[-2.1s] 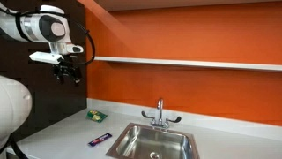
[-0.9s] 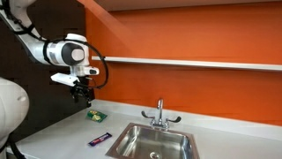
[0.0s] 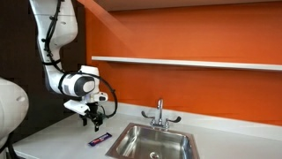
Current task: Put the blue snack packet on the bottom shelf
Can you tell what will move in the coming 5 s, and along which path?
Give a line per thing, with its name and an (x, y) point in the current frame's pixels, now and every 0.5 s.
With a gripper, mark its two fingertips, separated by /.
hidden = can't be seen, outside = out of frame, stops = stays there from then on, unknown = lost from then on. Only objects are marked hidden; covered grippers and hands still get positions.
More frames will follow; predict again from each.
blue snack packet: (100, 140) (100, 140) (100, 140) (100, 140) (100, 140) (100, 140) (101, 138) (98, 130) (90, 117) (80, 99) (80, 79)
gripper: (97, 130)/(85, 126) (103, 135)/(91, 131) (106, 137)/(95, 133) (107, 140)/(96, 135) (106, 141)/(96, 136) (104, 141)/(100, 139) (104, 141)/(100, 139) (103, 131)/(99, 129) (95, 119)/(90, 118) (85, 100)/(80, 99) (83, 79)/(78, 79)

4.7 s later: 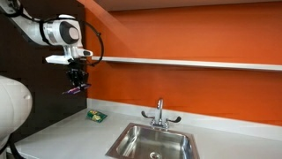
blue snack packet: (77, 89) (82, 70) (90, 61) (99, 52) (105, 49) (109, 50) (113, 51) (115, 52) (117, 54) (119, 56) (120, 56)
gripper: (83, 90)/(78, 89) (87, 70)/(82, 70) (98, 54)/(94, 55) (104, 49)/(100, 50) (109, 49)/(104, 50) (112, 49)/(108, 49) (117, 51)/(112, 51) (120, 55)/(116, 56) (122, 56)/(118, 56) (123, 57)/(119, 58) (125, 57)/(118, 58)

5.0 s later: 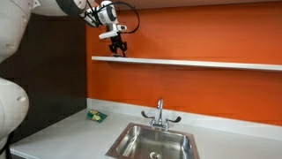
gripper: (125, 57)/(118, 58) (125, 54)/(116, 56) (122, 50)/(111, 52) (110, 48)/(99, 51) (97, 56)/(85, 58) (98, 74)/(86, 75) (102, 88)/(90, 88) (111, 92)/(99, 91) (113, 102)/(99, 98) (111, 110)/(97, 106) (115, 111)/(100, 108)

